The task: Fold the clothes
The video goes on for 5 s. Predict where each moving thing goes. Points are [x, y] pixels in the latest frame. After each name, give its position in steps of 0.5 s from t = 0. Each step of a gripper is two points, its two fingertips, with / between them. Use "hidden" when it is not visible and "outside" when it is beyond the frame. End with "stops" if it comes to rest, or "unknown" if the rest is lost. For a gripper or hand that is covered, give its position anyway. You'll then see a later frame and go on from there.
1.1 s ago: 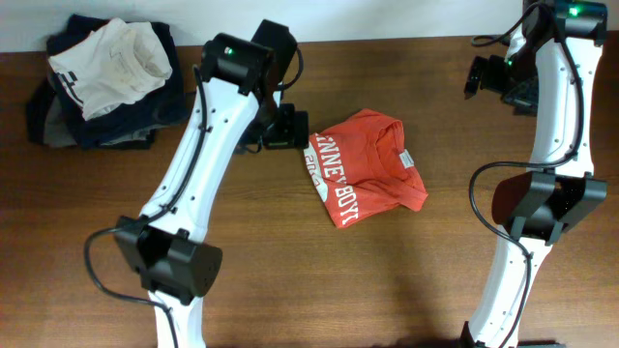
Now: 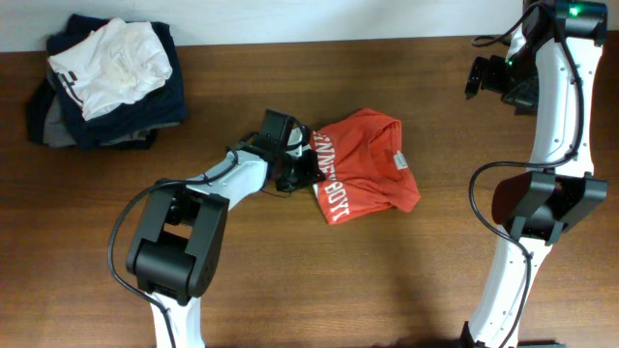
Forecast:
red T-shirt with white lettering: [364, 166] [230, 102] [155, 51] [117, 52] [118, 57] [124, 61] [125, 63] [121, 63] stops
robot's left gripper: [319, 175]/[319, 175] [195, 87]/[195, 87] [114, 27]/[114, 27] [66, 40]/[67, 40] [85, 29]/[85, 29] [94, 23]/[96, 22] [57, 31]/[111, 17] [23, 205]/[97, 174] [31, 233]/[106, 201] stops
robot's right gripper: [468, 97]/[515, 112] [464, 96]/[510, 112] [464, 96]/[509, 112] [464, 96]/[509, 112] [459, 94]/[502, 111] [455, 93]/[498, 111] [461, 79]/[506, 99] [493, 179]/[554, 195] [488, 182]/[549, 198] [475, 204]/[537, 209] [449, 198]/[506, 192]

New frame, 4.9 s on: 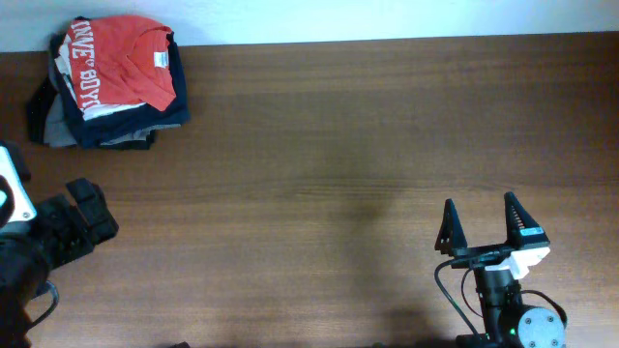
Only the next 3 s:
robot's left gripper: [32, 233]/[106, 201] [32, 233]/[106, 201] [32, 233]/[106, 201] [75, 178]/[150, 166] [140, 207]/[197, 205] [162, 221]/[213, 221] [162, 221]/[213, 221]
robot's right gripper: [450, 199]/[506, 193] [447, 199]/[501, 195] [433, 210]/[483, 209] stops

